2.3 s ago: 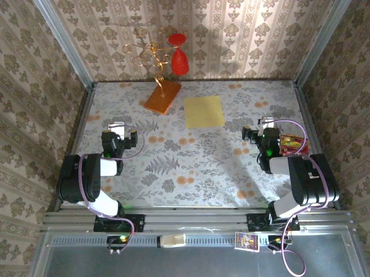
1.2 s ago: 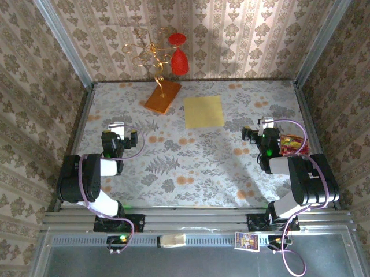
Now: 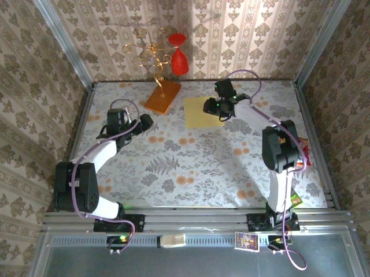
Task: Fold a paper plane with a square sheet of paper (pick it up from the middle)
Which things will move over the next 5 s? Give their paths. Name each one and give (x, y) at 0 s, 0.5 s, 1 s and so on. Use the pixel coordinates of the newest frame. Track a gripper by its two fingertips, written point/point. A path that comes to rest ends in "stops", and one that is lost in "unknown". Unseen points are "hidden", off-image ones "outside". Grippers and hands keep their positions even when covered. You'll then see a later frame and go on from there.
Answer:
yellow square paper sheet: (203, 112) (203, 125) (203, 138) (198, 148) (193, 153) (191, 154) (188, 155) stops
robot's left gripper: (135, 128)/(150, 120) (150, 133)/(164, 126) (151, 135)/(165, 127) (159, 142)/(173, 135) (181, 153)/(188, 150) (174, 156)/(181, 155) (175, 149)/(188, 150) (177, 152)/(194, 159) (179, 152)/(194, 158) stops
robot's right gripper: (208, 108)/(216, 110) (207, 112)/(214, 113) (207, 126)/(216, 129) (197, 149)/(206, 154) (203, 141)/(209, 144) (202, 149)/(209, 152) (204, 140)/(221, 148) (219, 141)/(237, 149) stops

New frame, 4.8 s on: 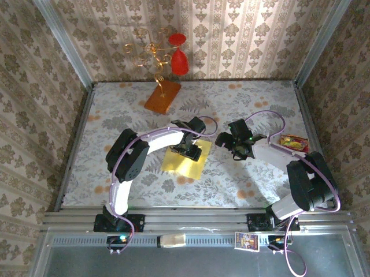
robot's left gripper: (181, 153)/(194, 158) (179, 151)/(193, 157) (178, 149)/(194, 153) (179, 149)/(194, 152) (180, 150)/(190, 151) (188, 135)/(193, 134) (194, 143)/(198, 142) (188, 149)/(192, 149) (188, 149)/(191, 149) (188, 149)/(193, 149) (180, 151)/(192, 148)
robot's right gripper: (221, 141)/(238, 150) (221, 140)/(237, 149) (221, 140)/(237, 149) (221, 140)/(237, 149) (220, 140)/(237, 149) (222, 134)/(238, 144) (219, 134)/(230, 141) (211, 146)/(216, 148) (201, 151)/(203, 152) stops

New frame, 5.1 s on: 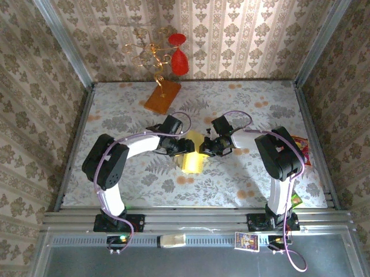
robot's left gripper: (182, 153)/(193, 151) (184, 155)/(190, 154) (184, 155)/(189, 155) (184, 156)/(189, 155) (184, 156)/(189, 156) (184, 156)/(189, 156) (184, 156)/(189, 156) (184, 156)/(189, 156) (179, 154)/(186, 153) (194, 146)/(194, 146) (196, 151)/(196, 151)
robot's right gripper: (200, 153)/(201, 154) (199, 152)/(203, 153) (209, 138)/(213, 141) (210, 139)/(214, 142) (210, 140)/(214, 143) (209, 142)/(213, 145) (202, 151)/(204, 152) (199, 152)/(201, 153) stops

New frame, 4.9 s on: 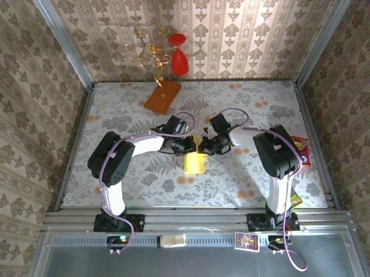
robot's left gripper: (196, 151)/(196, 150) (193, 153)/(193, 152) (177, 154)/(177, 154) (194, 149)/(194, 149) (185, 148)/(186, 148) (185, 144)/(185, 144) (186, 143)/(186, 143) (176, 135)/(176, 135) (186, 139)/(186, 139) (174, 135)/(174, 135) (185, 142)/(186, 142)

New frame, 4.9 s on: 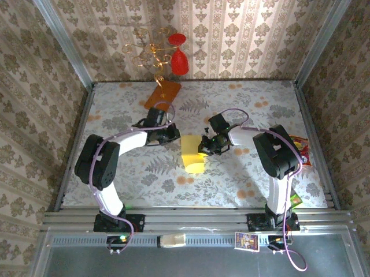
yellow square paper sheet: (193, 154) (193, 153) (193, 153) (194, 150) (194, 146) stops
robot's left gripper: (180, 136)/(180, 136) (191, 148)/(191, 148) (181, 155)/(181, 155) (186, 144)/(186, 144) (190, 147)/(190, 147) (190, 142)/(191, 142) (188, 148)/(189, 148) (188, 149)/(188, 149) (186, 153)/(187, 153) (181, 155)/(181, 155) (182, 158)/(182, 158)
robot's right gripper: (201, 153)/(202, 153) (202, 153)/(202, 153) (202, 153)/(202, 153) (202, 149)/(203, 149) (203, 146)/(203, 146) stops

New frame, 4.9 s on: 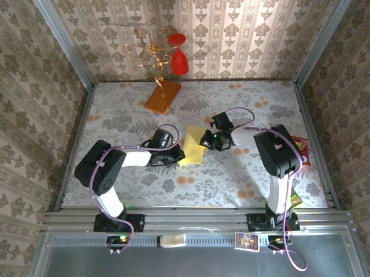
robot's left gripper: (184, 157)/(184, 157) (172, 156)/(173, 155) (180, 146)/(182, 144) (183, 144)/(185, 143) (182, 144)/(183, 143) (182, 144)/(183, 143) (182, 144)/(183, 143) (182, 144)/(183, 143) (182, 141)/(183, 140) (184, 141)/(185, 141) (186, 141)/(186, 141)
robot's right gripper: (203, 145)/(203, 145) (203, 144)/(203, 144) (195, 154)/(196, 154) (201, 148)/(206, 149) (205, 159)/(210, 161) (200, 164)/(204, 166) (199, 166)/(202, 168) (198, 162)/(200, 162) (200, 159)/(201, 159) (199, 157)/(199, 158) (192, 153)/(192, 153)

